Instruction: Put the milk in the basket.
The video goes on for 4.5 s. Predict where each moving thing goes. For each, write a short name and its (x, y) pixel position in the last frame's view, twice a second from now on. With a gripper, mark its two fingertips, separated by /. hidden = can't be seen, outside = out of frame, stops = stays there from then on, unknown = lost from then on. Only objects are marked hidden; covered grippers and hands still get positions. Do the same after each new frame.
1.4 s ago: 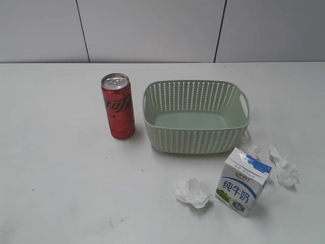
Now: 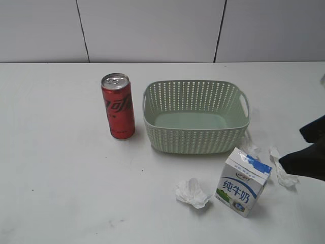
white and blue milk carton: (243, 182) (243, 182) (244, 180) (234, 165) (218, 141) (202, 116) (199, 112) stops
robot's right gripper: (292, 161)/(309, 134) (247, 185)/(260, 158) (249, 187)/(257, 172) (251, 119)/(257, 104) (207, 73)/(216, 61) (197, 106)/(207, 92) (216, 69)/(237, 54) outside outside outside

